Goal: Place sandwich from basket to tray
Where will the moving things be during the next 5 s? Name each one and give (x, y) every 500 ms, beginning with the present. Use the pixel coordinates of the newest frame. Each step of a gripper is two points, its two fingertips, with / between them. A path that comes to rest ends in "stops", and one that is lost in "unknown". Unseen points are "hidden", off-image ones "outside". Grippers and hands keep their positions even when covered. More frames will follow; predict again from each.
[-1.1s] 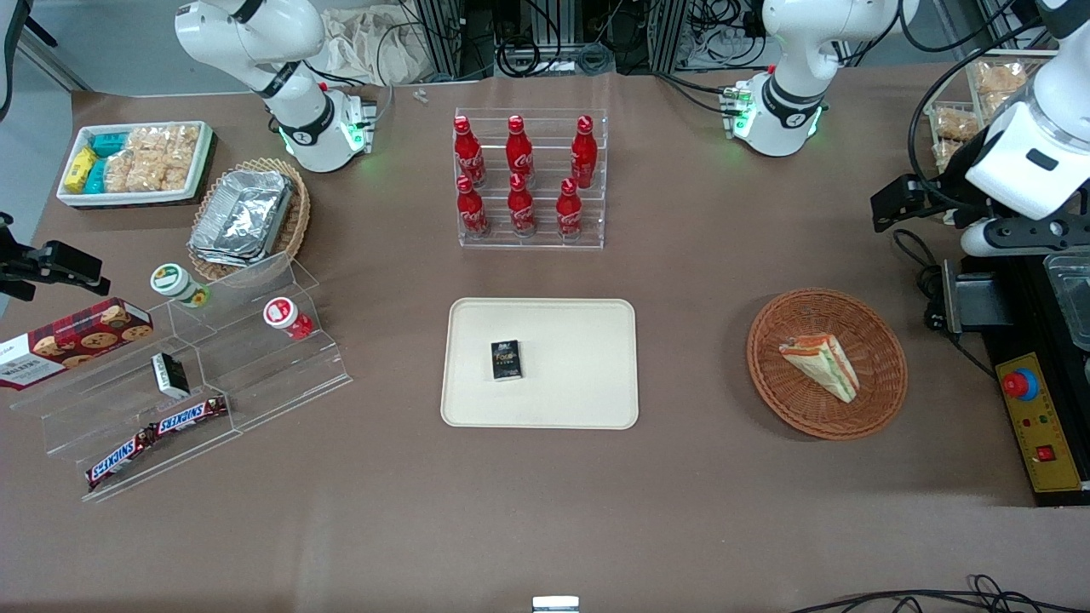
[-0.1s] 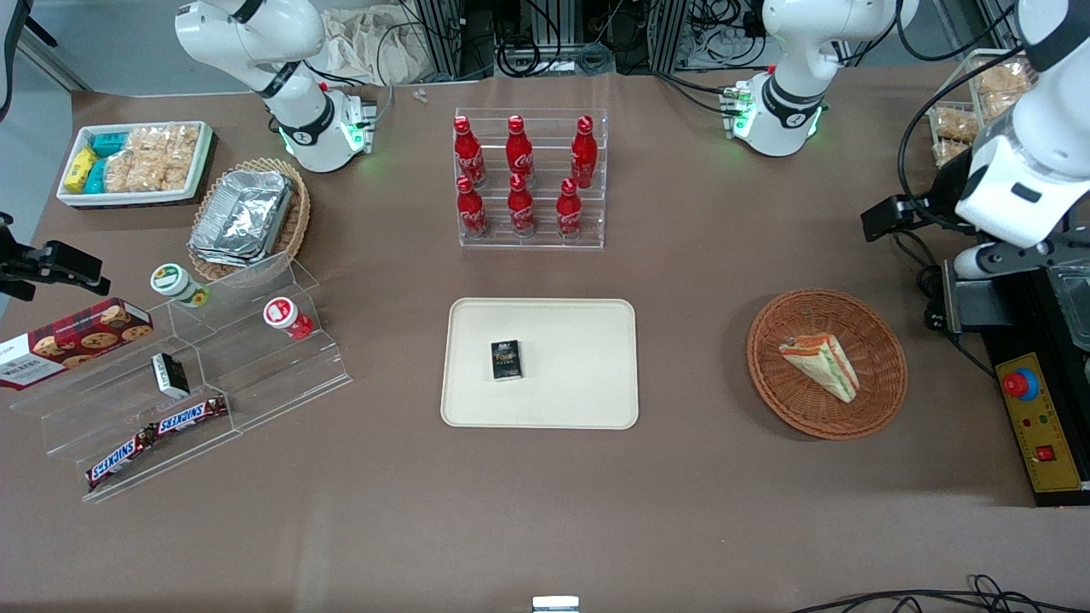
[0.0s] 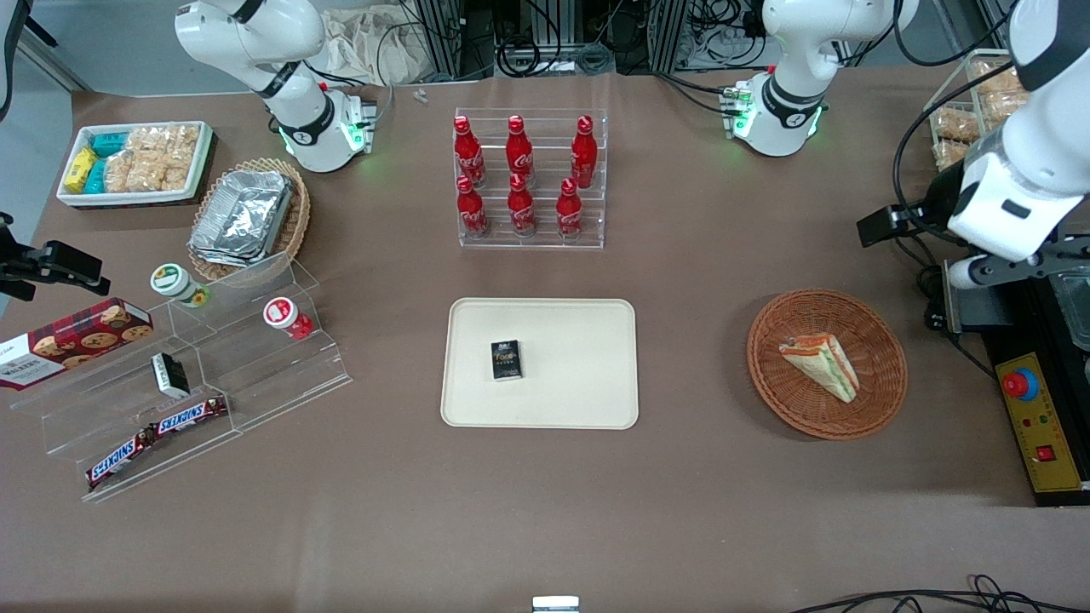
triangular sandwich: (821, 364) (821, 364) (821, 364) (821, 364) (821, 364) (821, 364) (825, 365) (830, 366) (797, 357) (752, 345) (707, 333)
gripper: (866, 252)/(931, 238) (847, 290)/(904, 271) (843, 325)/(890, 303) (823, 353)/(860, 325) (810, 368)/(842, 337) (809, 374)/(838, 343) (807, 373)/(830, 348) (822, 368)/(829, 360) (832, 346)/(840, 339) (759, 325)/(768, 320) (695, 311)/(704, 309)

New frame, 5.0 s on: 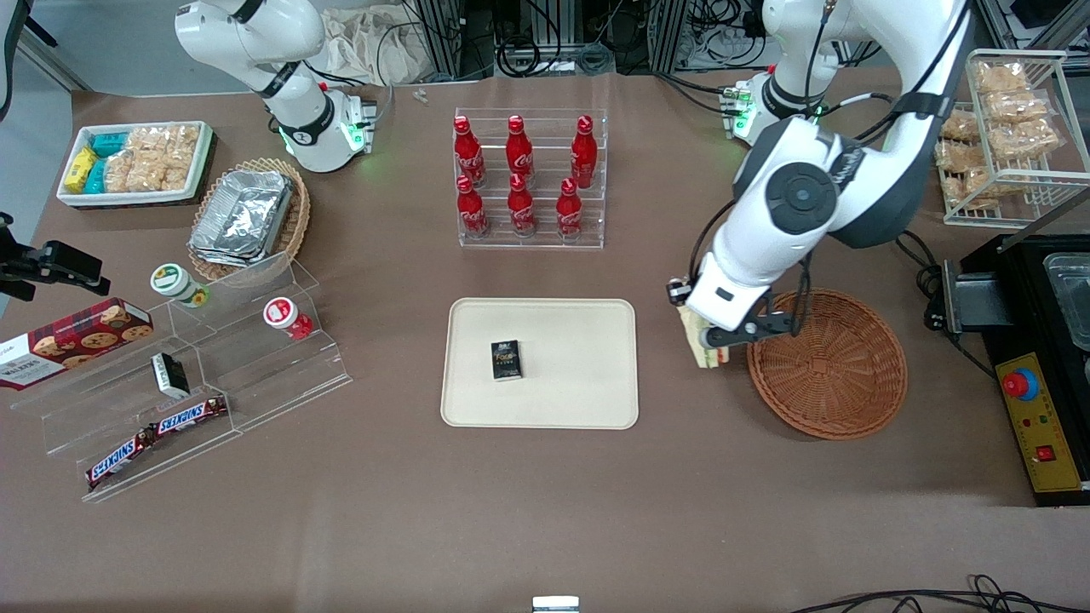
triangular sandwich: (703, 332) (669, 342) (634, 352) (619, 359) stops
gripper: (691, 311)/(700, 309) (647, 320)/(657, 319) (618, 329)/(627, 329) (612, 343)/(621, 344) (609, 345)/(618, 346) (598, 347)/(630, 351) (597, 359)/(643, 361) (660, 361)/(716, 351) (712, 337)/(772, 326) (806, 277)/(873, 267) (870, 218)/(939, 207)

